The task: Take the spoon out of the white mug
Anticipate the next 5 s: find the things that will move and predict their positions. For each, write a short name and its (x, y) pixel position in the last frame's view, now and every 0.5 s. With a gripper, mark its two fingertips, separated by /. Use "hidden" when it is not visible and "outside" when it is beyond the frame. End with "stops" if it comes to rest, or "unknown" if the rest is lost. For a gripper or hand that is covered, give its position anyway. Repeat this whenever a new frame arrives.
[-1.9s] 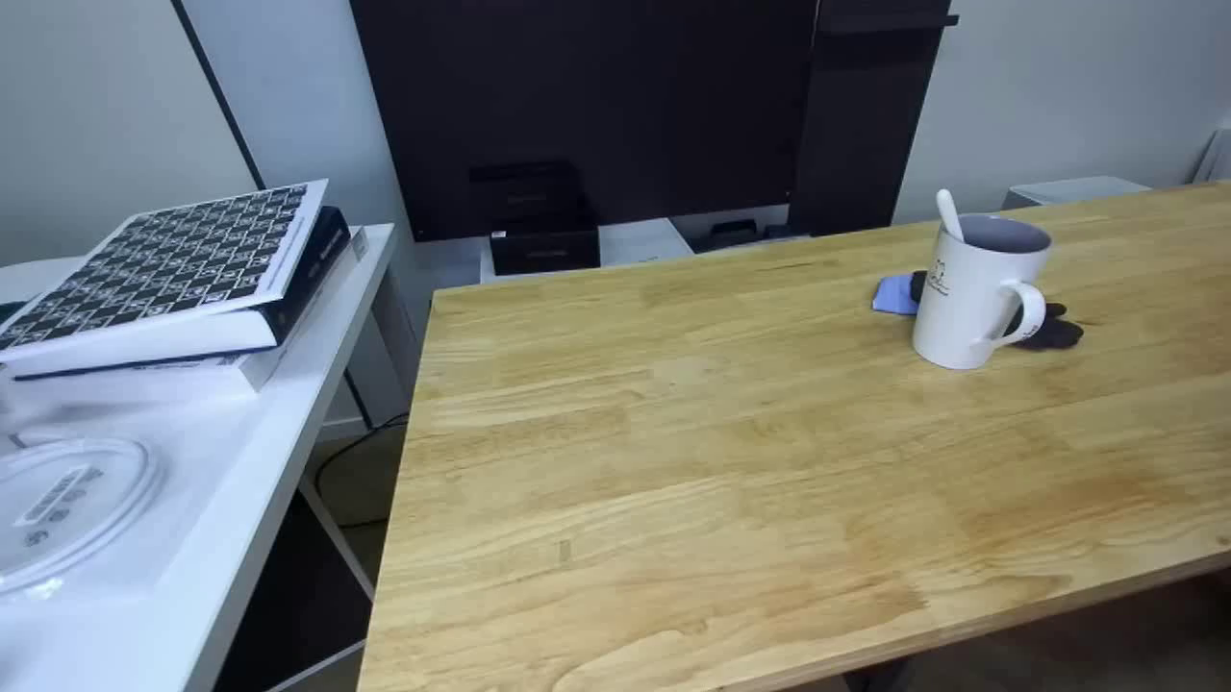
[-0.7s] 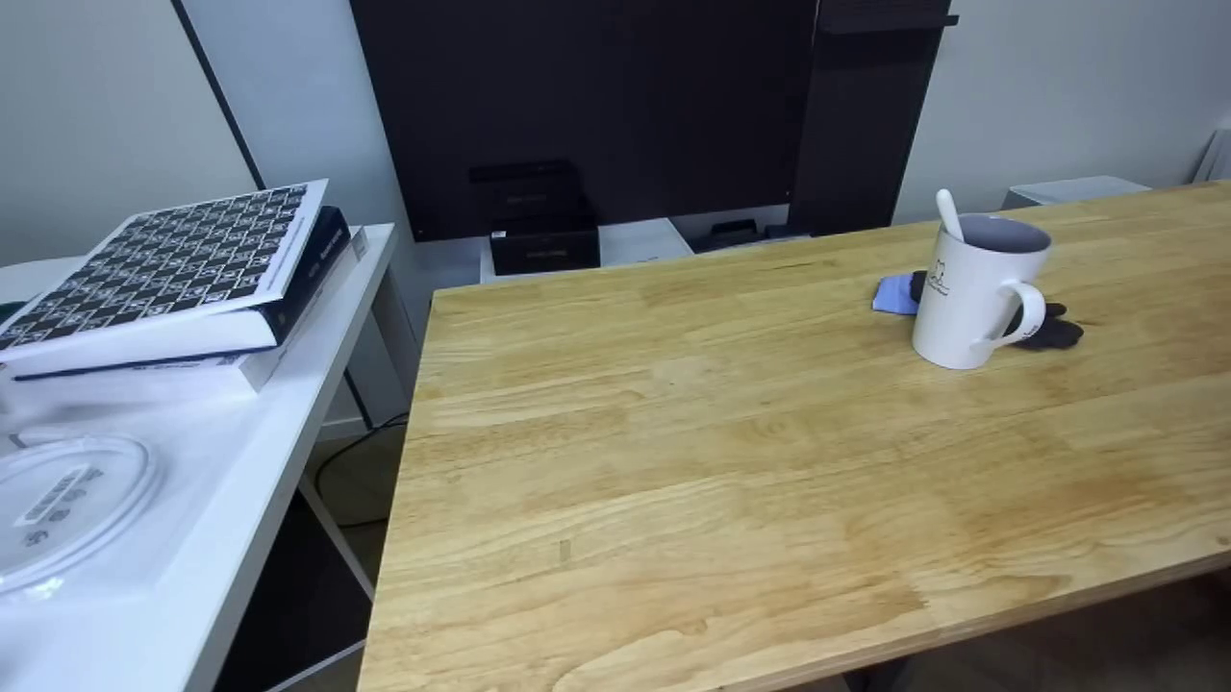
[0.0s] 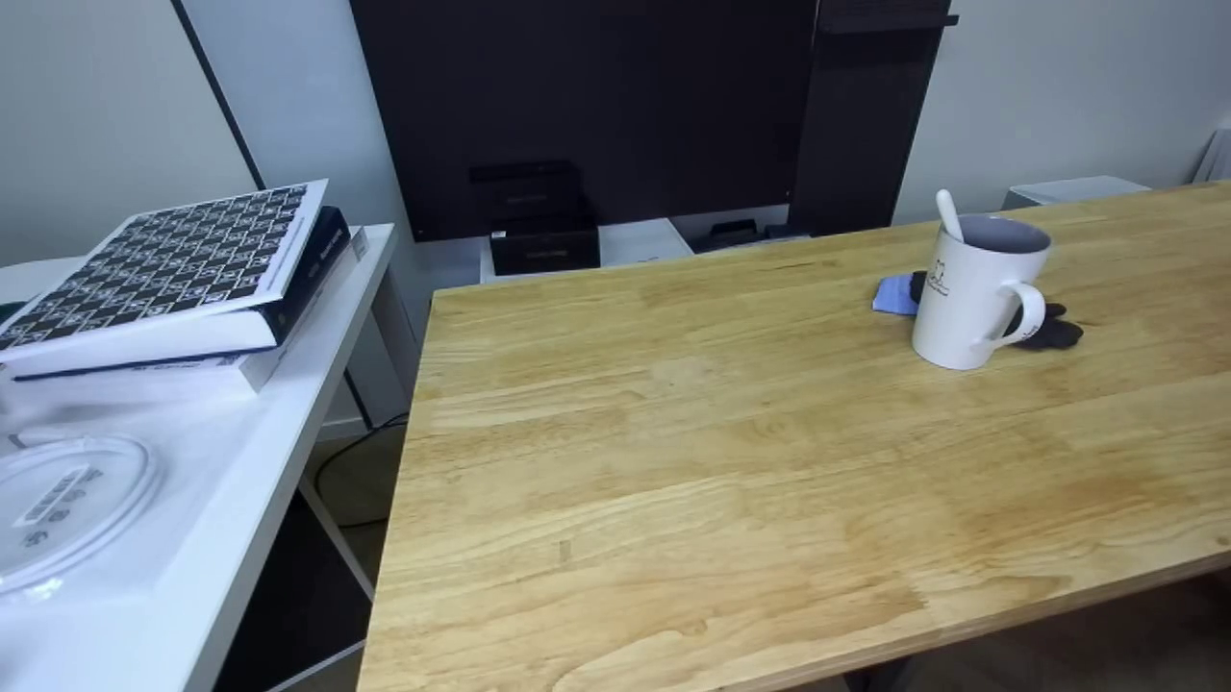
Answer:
gripper: outside outside outside outside outside outside outside (1039, 43)/(1108, 56) (990, 106)/(1049, 127) (967, 138)/(1010, 171) (967, 150)/(998, 192)

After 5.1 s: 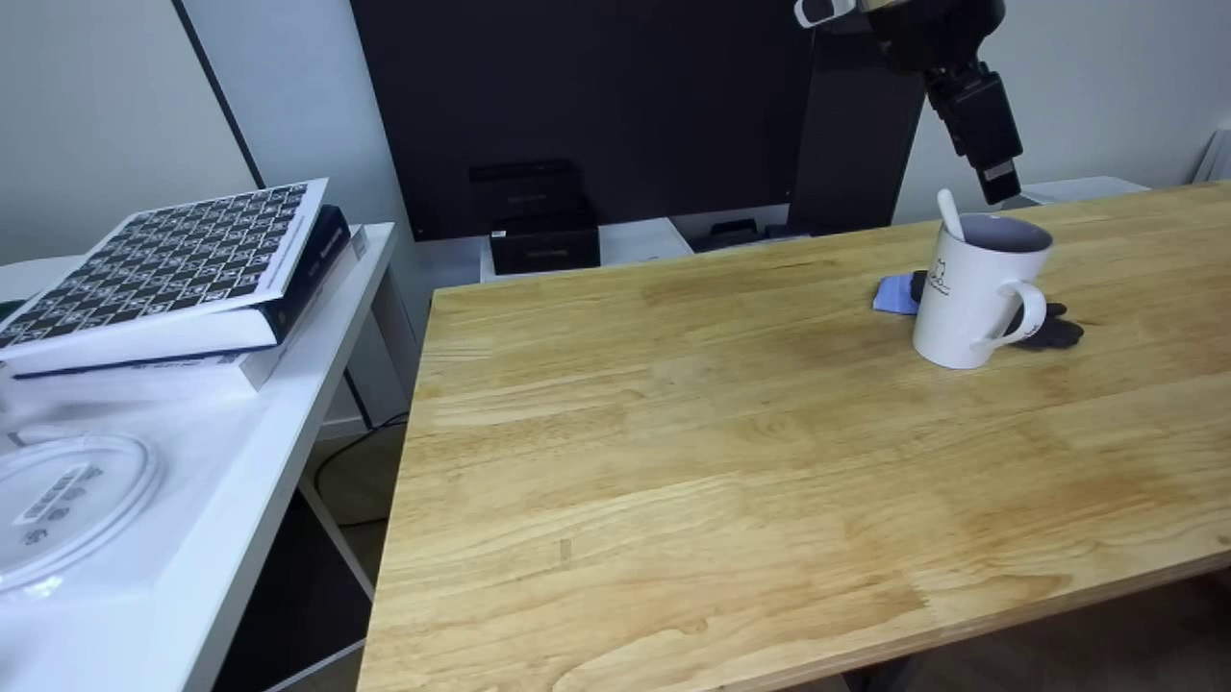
metal spoon with white handle: (960, 267) (960, 267) (960, 267) (960, 267) (960, 267) (961, 266) (963, 266) (964, 259) (966, 242) (972, 194) (982, 112)
gripper: (967, 152)/(998, 196) (971, 167)/(999, 217) (969, 174)/(998, 227) (953, 177)/(980, 230) (934, 174)/(959, 227) (938, 180)/(962, 233) (946, 205)/(964, 245) (949, 221)/(955, 233) (951, 214)/(955, 223) (953, 144)/(959, 151) (962, 51)/(970, 54)

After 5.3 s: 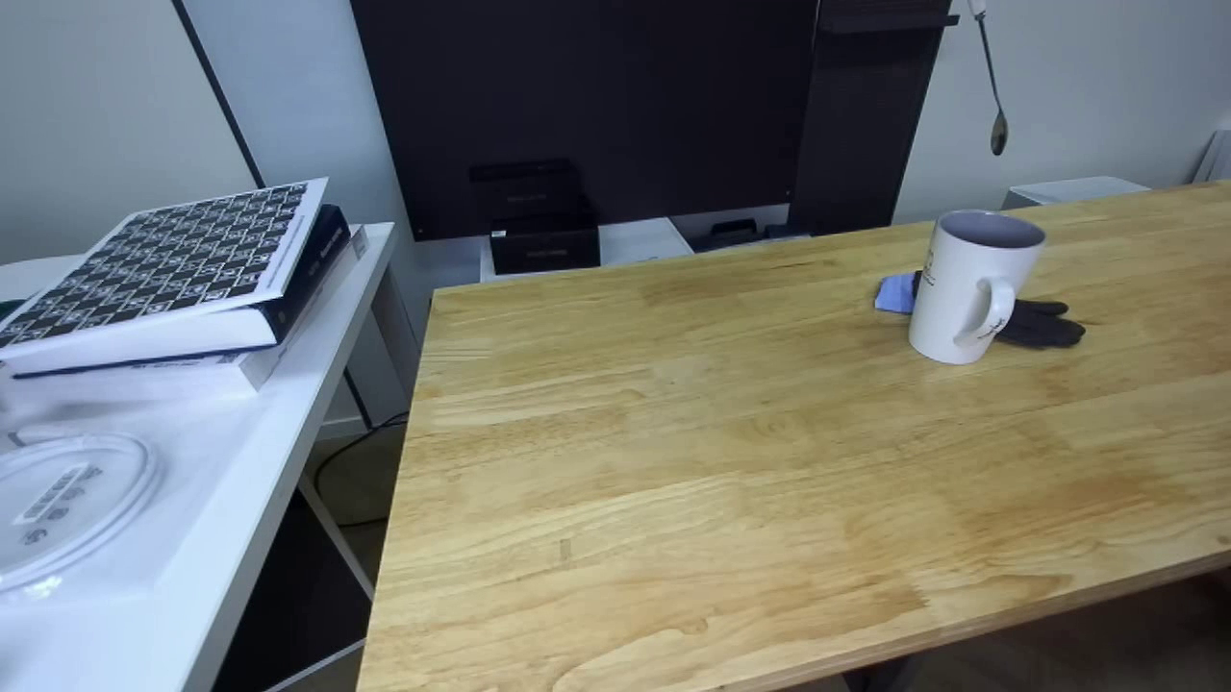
metal spoon with white handle: (989, 58) (1049, 25) hidden hidden hidden (1212, 191) (1179, 221) (1163, 235) (1158, 239) (1138, 256) (1104, 287)
gripper: outside outside outside (1214, 31)/outside (1169, 117)/(1190, 115) (1198, 162)/(1219, 160) (1174, 196)/(1194, 196) (1122, 195)/(1140, 197) (1122, 195)/(1139, 198) (1083, 218)/(1099, 221) (1058, 239)/(1073, 243)

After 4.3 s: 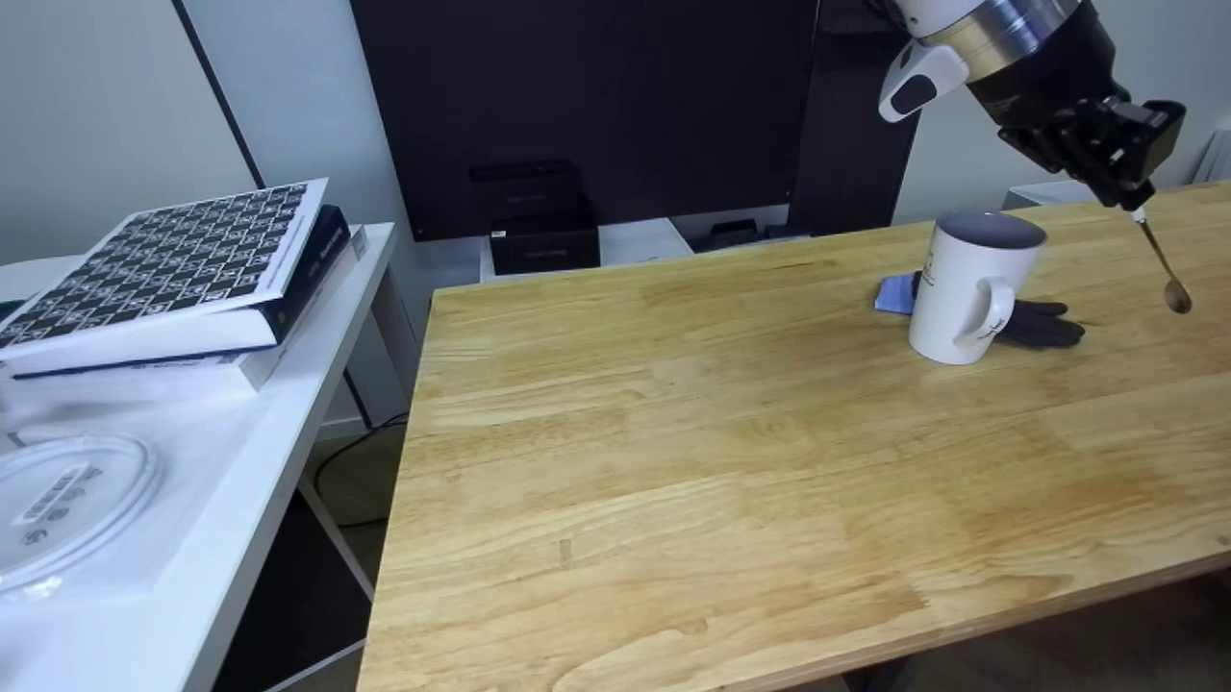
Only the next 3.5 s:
metal spoon with white handle: (1154, 242) (1120, 272) (1086, 303) (1060, 328) (1048, 342) (1036, 357) stops
gripper: (1115, 200)/(1132, 202) (1060, 236)/(1075, 240) (1058, 240)/(1073, 244) (1044, 232)/(1101, 246) (1047, 212)/(1140, 226) (1058, 154)/(1129, 159) (1010, 144)/(1031, 152) (952, 142)/(930, 160)

